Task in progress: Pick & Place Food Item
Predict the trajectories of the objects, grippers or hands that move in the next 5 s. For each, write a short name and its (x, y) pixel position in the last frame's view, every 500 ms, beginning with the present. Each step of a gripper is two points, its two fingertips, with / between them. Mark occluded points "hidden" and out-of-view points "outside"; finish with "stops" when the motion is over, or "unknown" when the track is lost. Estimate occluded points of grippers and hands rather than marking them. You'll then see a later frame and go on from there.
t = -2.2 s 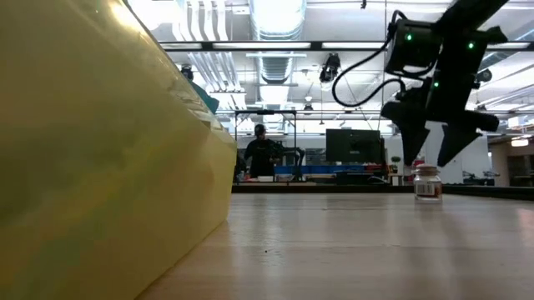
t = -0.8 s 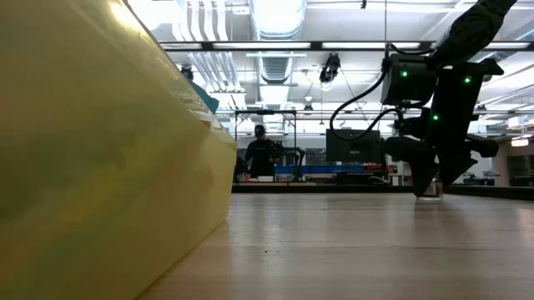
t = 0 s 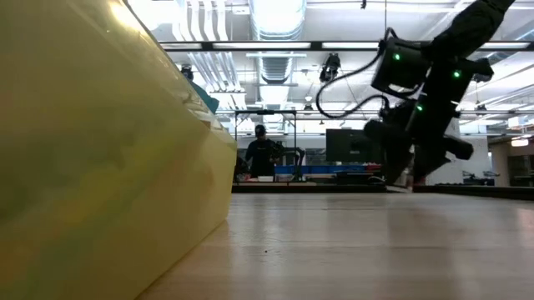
small glass spice jar: (402, 173) (351, 136) (293, 107) (247, 103) hidden hidden hidden hidden hidden hidden hidden
robot's right gripper: (388, 187)/(406, 189) (341, 138)/(357, 144) (279, 120)/(296, 125) (207, 122)/(227, 127) (178, 154)/(201, 154) (182, 184)/(206, 182) (191, 201)/(215, 197) (187, 200)/(211, 197) (177, 199)/(213, 192) (174, 154)/(214, 155) (180, 82)/(218, 92)

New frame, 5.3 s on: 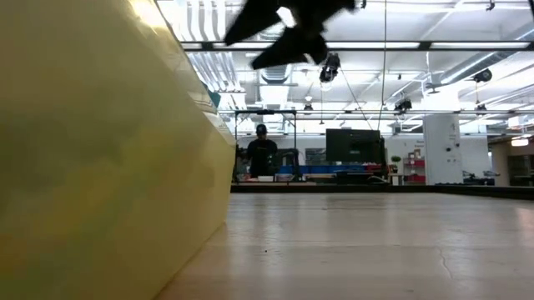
robot's left gripper: (132, 67)/(117, 54) (132, 67)/(117, 54) (132, 67)/(117, 54) (132, 67)/(117, 54) (132, 67)/(117, 54) (132, 67)/(117, 54) (132, 71)/(118, 43) (144, 56)/(135, 29) (193, 66)/(196, 47) (210, 105)/(217, 94) (205, 142)/(213, 139)
robot's right gripper: (219, 44)/(246, 66) (335, 58)/(340, 81) (391, 61)/(385, 84) (404, 72)/(396, 95) stops

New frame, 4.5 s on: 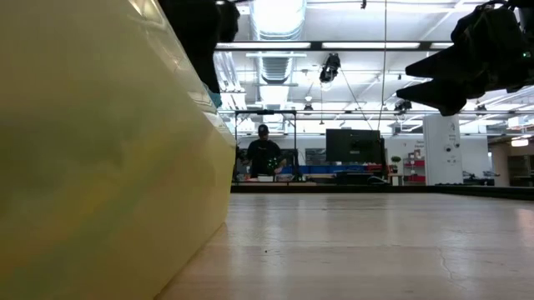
robot's left gripper: (210, 105)/(217, 94) (205, 142)/(213, 139) (202, 172)/(210, 174) (199, 187)/(209, 188) (203, 186)/(209, 186) (204, 185)/(210, 186) (204, 149)/(210, 145) (147, 81)/(157, 68) (55, 39)/(74, 23) outside outside

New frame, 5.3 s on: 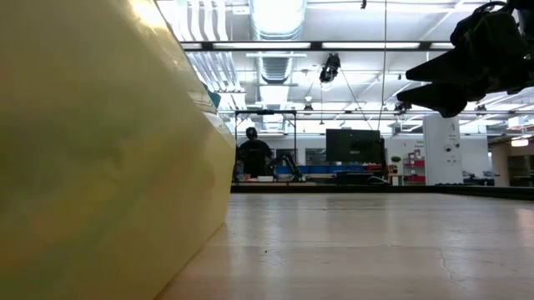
robot's left gripper: outside outside outside outside outside outside outside outside (275, 7)/outside (243, 50)/(243, 48) (173, 51)/(173, 51)

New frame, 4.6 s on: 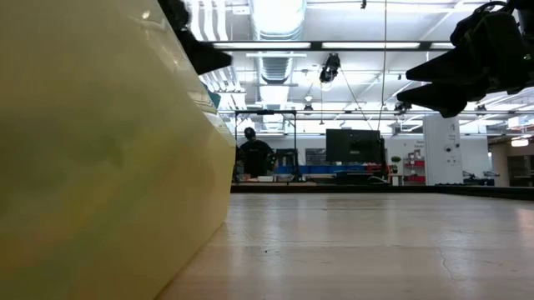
robot's left gripper: (231, 50)/(231, 49) (167, 55)/(167, 55) (154, 74)/(154, 74) (136, 70)/(136, 70) (137, 79)/(137, 79) stops
robot's right gripper: (404, 77)/(396, 98) (404, 77)/(396, 98) (404, 77)/(396, 98) (404, 77)/(396, 98) (404, 80)/(396, 100) (404, 80)/(396, 100) (404, 80)/(396, 100) (404, 80)/(396, 100) (409, 83)/(397, 101) (444, 41)/(410, 71) outside/(428, 30)

